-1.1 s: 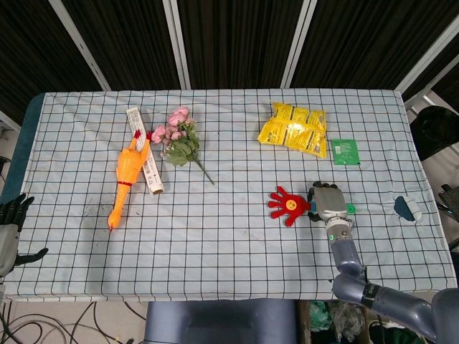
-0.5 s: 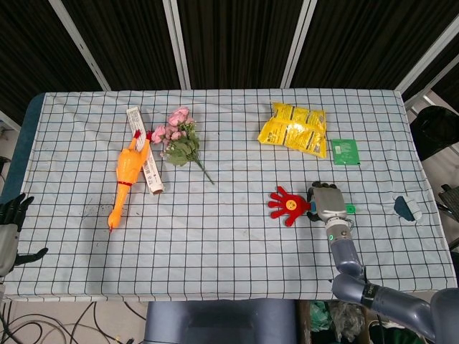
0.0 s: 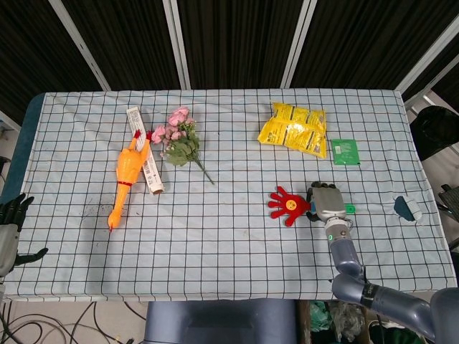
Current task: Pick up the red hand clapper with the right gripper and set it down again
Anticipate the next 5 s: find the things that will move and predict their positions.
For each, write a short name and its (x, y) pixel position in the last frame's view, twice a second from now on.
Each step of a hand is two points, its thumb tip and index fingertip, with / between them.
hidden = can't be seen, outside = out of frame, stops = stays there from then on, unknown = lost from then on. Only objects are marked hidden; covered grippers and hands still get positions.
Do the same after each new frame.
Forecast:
red hand clapper: (306, 207) (305, 207) (303, 206) (299, 202) (296, 198) (289, 186) (293, 169) (297, 190) (291, 159) (296, 168) (311, 181)
right robot hand: (308, 211)/(308, 200) (306, 211)/(307, 200) (303, 211)/(304, 200) (299, 206)/(300, 195) (296, 203)/(298, 191) (290, 194)/(293, 183) (294, 181)/(300, 171) (297, 196)/(301, 185) (292, 171)/(298, 161) (297, 178)/(301, 168) (310, 188)/(314, 177)

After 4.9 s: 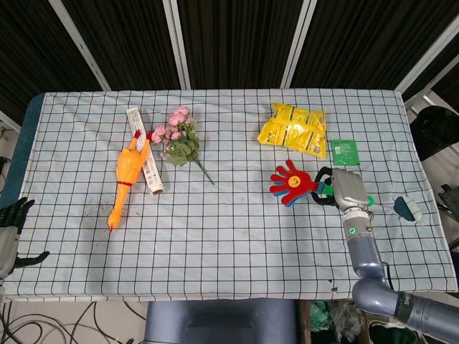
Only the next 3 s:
red hand clapper: (314, 188) (298, 154) (296, 177) (307, 185) (295, 170) (305, 194) (310, 202)
right robot hand: (313, 193)/(316, 181) (298, 168)/(303, 158) (297, 185)/(300, 174) (306, 192)/(310, 180) (296, 180)/(301, 169) (305, 200)/(307, 188) (310, 207)/(311, 195)

